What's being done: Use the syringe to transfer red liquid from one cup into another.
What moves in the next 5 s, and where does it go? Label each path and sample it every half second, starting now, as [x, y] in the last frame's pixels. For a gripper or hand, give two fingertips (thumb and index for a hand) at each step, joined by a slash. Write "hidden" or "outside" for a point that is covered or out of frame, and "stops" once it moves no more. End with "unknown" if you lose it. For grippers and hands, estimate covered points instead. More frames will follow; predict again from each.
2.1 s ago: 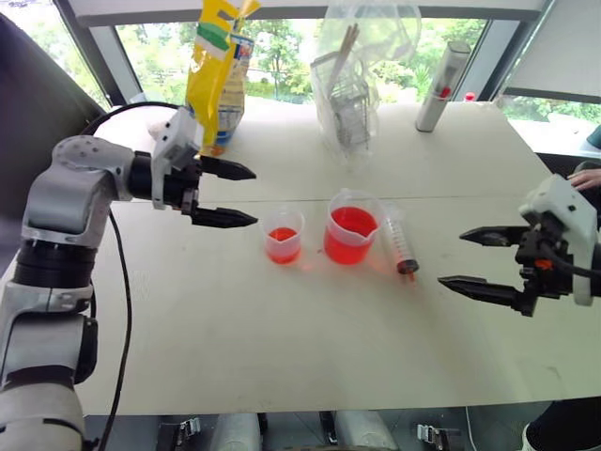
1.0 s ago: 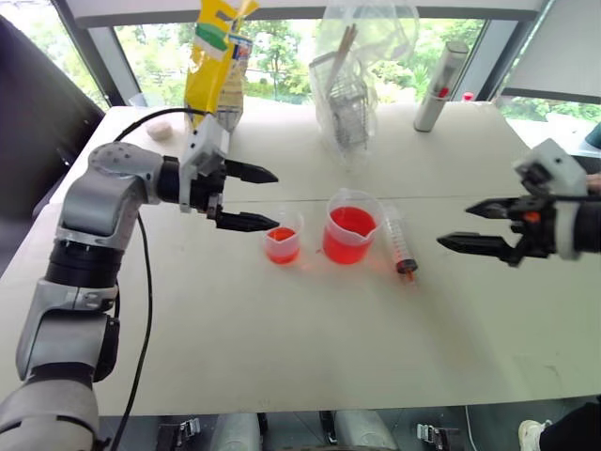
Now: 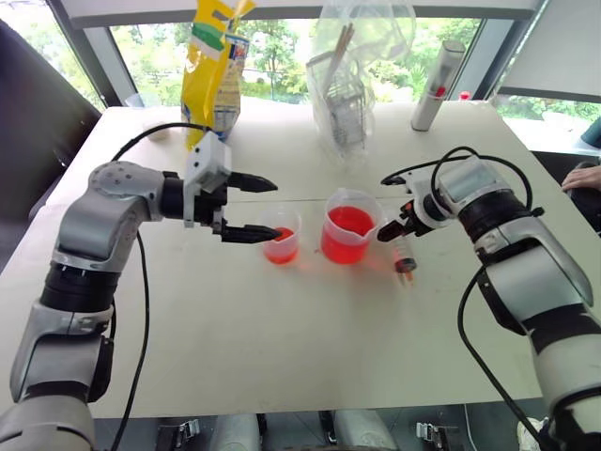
clear plastic syringe: [399, 241] [416, 244] [452, 111] [351, 154] [350, 166] [350, 177] [353, 175] [354, 178] [354, 177] [353, 177] [348, 175]
left gripper: [278, 188]/[283, 233] [274, 185]/[281, 230] [283, 142]/[289, 188] [300, 116]/[305, 162] [332, 108]/[337, 152] [352, 122]/[357, 157] [352, 129]/[361, 142] [354, 127]/[362, 140] [354, 124]/[362, 136] [352, 113]/[361, 133] [344, 87]/[356, 129]
right gripper: [377, 238]/[388, 224] [390, 236]/[395, 227] [425, 107]/[454, 92] [327, 156]/[362, 142] [328, 167]/[360, 155] [329, 177]/[359, 165] [332, 174]/[362, 163] [334, 179]/[364, 169] [334, 180]/[364, 170] [332, 182]/[362, 171] [328, 182]/[358, 169]
human hand: [568, 189]/[562, 185] [567, 188]/[561, 183] outside [585, 203]/[568, 174] [575, 198]/[556, 171] [566, 191]/[553, 172] outside outside outside [590, 185]/[578, 178] [572, 183]/[564, 176]

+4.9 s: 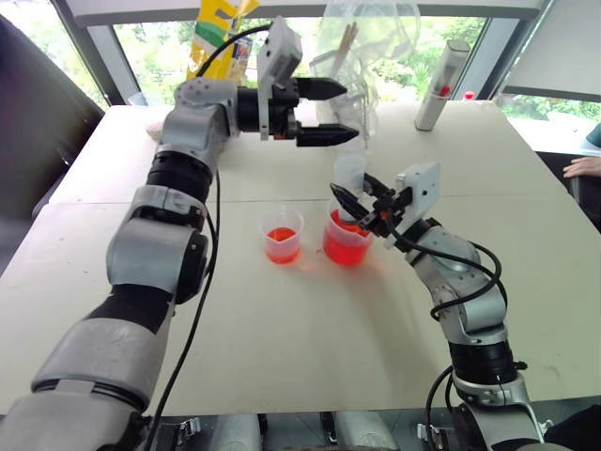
clear plastic syringe: [349, 177] [338, 156] [320, 117] [293, 134] [279, 164] [277, 167] [279, 168] [283, 167] [287, 166] [295, 143] [364, 121]
left gripper: [347, 90]/[360, 133] [319, 90]/[330, 132] [276, 114]/[285, 154] [256, 118]/[263, 159] [263, 97]/[269, 133] [276, 110]/[280, 122] [278, 119]/[282, 131] [276, 125]/[281, 145] [274, 131]/[280, 159] [262, 138]/[268, 173] [255, 180]/[263, 218]
right gripper: [330, 183]/[359, 171] [316, 164]/[349, 150] [293, 125]/[333, 109] [268, 140]/[303, 126] [258, 169]/[288, 155] [256, 172]/[286, 157] [258, 172]/[288, 157] [263, 167]/[293, 153] [268, 163]/[298, 148] [273, 138]/[305, 125] [341, 113]/[367, 102]
human hand: [571, 176]/[563, 170] [573, 196]/[565, 188] outside outside outside outside outside outside outside outside outside

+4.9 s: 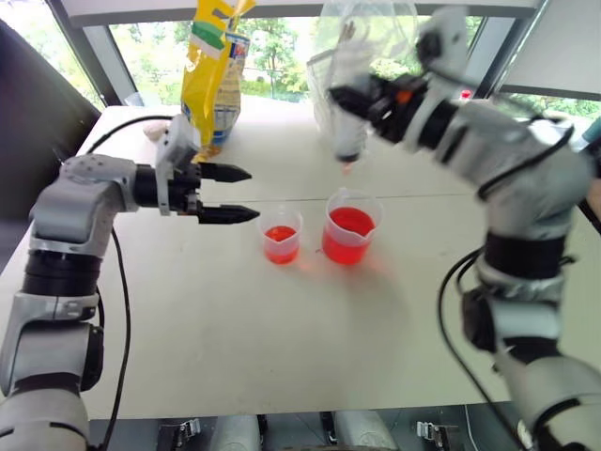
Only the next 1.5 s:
clear plastic syringe: [350, 96] [421, 220] [415, 239] [420, 247]
left gripper: [253, 177]/[260, 214] [267, 193]/[273, 233] [272, 190]/[279, 232] [274, 189]/[281, 231]
right gripper: [327, 90]/[355, 79] [396, 204]/[413, 195] [395, 223]/[409, 214] [402, 213]/[417, 207]

